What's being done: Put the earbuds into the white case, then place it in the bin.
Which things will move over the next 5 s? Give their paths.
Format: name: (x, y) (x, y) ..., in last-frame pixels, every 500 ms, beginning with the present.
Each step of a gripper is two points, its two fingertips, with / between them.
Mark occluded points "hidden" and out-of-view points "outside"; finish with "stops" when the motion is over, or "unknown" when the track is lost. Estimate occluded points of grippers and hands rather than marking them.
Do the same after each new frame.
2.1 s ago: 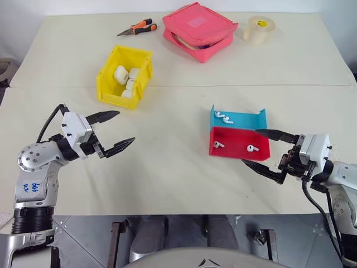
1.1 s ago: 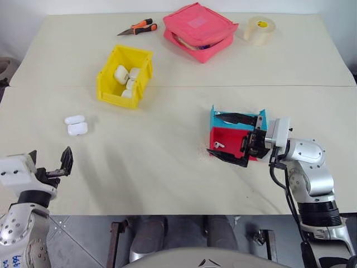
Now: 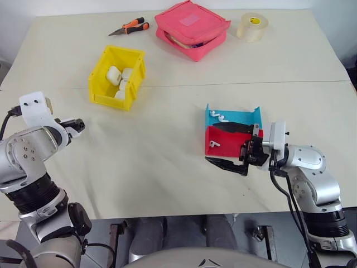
white earbud charging case: (71, 128) (71, 128) (69, 126) (111, 115) (187, 127) (208, 136) (206, 141) (206, 140) (208, 139) stops
white earbud: hidden hidden hidden hidden (253, 148) (252, 148) (256, 150) (255, 149) (255, 149) (254, 146) (253, 129)
white earbud: (223, 119) (224, 119) (223, 119) (227, 120) stops
white earbud: (214, 114) (215, 114) (214, 114) (219, 114) stops
left gripper: (58, 122)/(82, 122) (61, 128)/(85, 130) (63, 129)/(81, 128) (105, 114)/(125, 123) (183, 120)/(195, 144) (204, 127)/(216, 154) (203, 132)/(214, 160) (203, 131)/(215, 159) stops
right gripper: (212, 125)/(205, 157) (213, 124)/(203, 157) (213, 123)/(202, 156) (231, 125)/(219, 156) (282, 140)/(264, 168) (297, 152)/(278, 178) (263, 135)/(250, 161) (256, 140)/(249, 161) (254, 144)/(251, 157) (253, 143)/(251, 149) (252, 125)/(249, 132)

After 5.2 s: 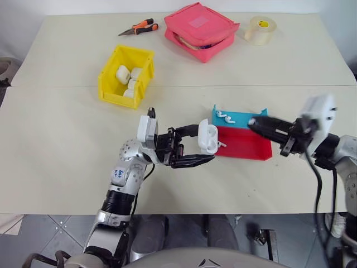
white earbud charging case: (208, 137) (206, 132) (205, 131) (205, 131) (205, 131) (190, 130) (180, 126) (182, 123) (184, 122) stops
white earbud: (252, 122) (227, 113) (217, 117) (213, 121) (210, 125) (194, 124) (183, 120) (184, 117) (187, 116) stops
left gripper: (205, 129)/(215, 156) (203, 126)/(213, 152) (203, 125)/(212, 151) (203, 125)/(212, 150) (202, 125)/(212, 150) (188, 124)/(198, 148) (178, 121)/(190, 142) (179, 118)/(193, 139) (182, 117)/(195, 138) stops
right gripper: (252, 118)/(248, 125) (228, 107)/(222, 116) (219, 110)/(213, 119) (216, 113)/(211, 123) (220, 111)/(211, 131) (278, 127)/(262, 151) (286, 116)/(270, 142) (253, 104)/(245, 128) (230, 102)/(226, 124) (223, 107)/(222, 122) (223, 111)/(223, 121)

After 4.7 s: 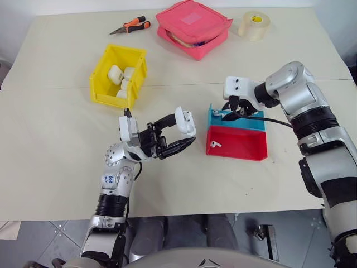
white earbud charging case: (185, 122) (185, 122) (188, 119) (195, 116) (197, 114) (196, 114) (194, 114) (190, 114) (184, 115) (173, 119) (175, 120)
white earbud: (187, 116) (187, 115) (190, 114) (198, 110) (201, 109) (199, 108) (197, 108) (194, 109) (187, 109) (176, 114) (178, 114)
white earbud: (225, 117) (225, 116) (230, 109) (235, 98) (214, 100) (202, 107) hidden hidden (181, 99) stops
left gripper: (182, 116)/(196, 137) (182, 116)/(196, 137) (185, 114)/(198, 136) (192, 111)/(204, 134) (194, 111)/(206, 132) (194, 110)/(205, 131) (192, 110)/(203, 131) (188, 111)/(200, 131) (181, 111)/(193, 131) (170, 116)/(184, 135) (172, 116)/(186, 135)
right gripper: (222, 109)/(221, 120) (223, 111)/(223, 121) (229, 106)/(227, 114) (234, 94)/(230, 102) (215, 96)/(210, 104) (203, 103)/(199, 111) (213, 106)/(208, 116) (232, 109)/(224, 122) (248, 114)/(236, 129) (290, 128)/(272, 149) (253, 93)/(241, 119)

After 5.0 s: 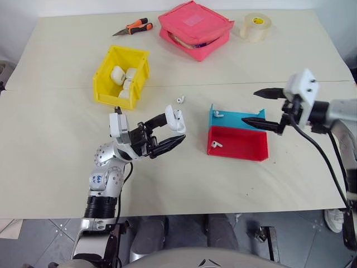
white earbud charging case: (175, 120) (178, 117) (178, 117) (178, 116) (178, 116) (181, 116) (186, 112) (188, 111) (189, 111) (190, 111) (189, 108)
white earbud: (178, 114) (181, 112) (180, 111) (180, 110) (180, 110) (183, 110) (189, 106) (191, 105) (192, 105) (194, 106) (192, 102)
white earbud: (218, 114) (215, 114) (213, 114) (212, 114) (211, 113) (224, 93) (221, 86) (207, 100) (202, 106) (197, 112) (195, 113)
left gripper: (172, 116)/(186, 135) (175, 113)/(190, 133) (175, 112)/(189, 132) (175, 112)/(189, 131) (175, 112)/(189, 131) (178, 112)/(192, 132) (183, 109)/(196, 129) (185, 108)/(199, 127) (186, 108)/(199, 127) (187, 109)/(200, 127) (186, 105)/(199, 124)
right gripper: (253, 93)/(241, 119) (216, 100)/(213, 123) (212, 107)/(211, 121) (209, 111)/(208, 118) (209, 111)/(209, 117) (223, 90)/(221, 97) (220, 83)/(217, 90) (206, 95)/(203, 103) (202, 101)/(198, 108) (197, 107)/(194, 114) (196, 118)/(185, 135)

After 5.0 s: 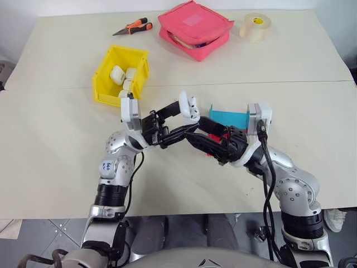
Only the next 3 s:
white earbud charging case: (189, 108) (175, 126) (187, 128) (181, 126) (104, 100) (117, 71) (124, 78)
white earbud: (192, 102) (180, 121) hidden hidden hidden hidden hidden
white earbud: (195, 113) (181, 131) hidden hidden hidden hidden hidden
left gripper: (186, 105)/(199, 124) (175, 117)/(181, 139) (186, 119)/(192, 141) (178, 117)/(186, 138) (95, 99)/(116, 106) (108, 72)/(128, 75) (108, 71)/(131, 86)
right gripper: (196, 118)/(185, 135) (214, 127)/(209, 143) (183, 125)/(182, 128) (218, 135)/(218, 138) (244, 116)/(224, 144) (237, 111)/(218, 140) (245, 116)/(228, 145)

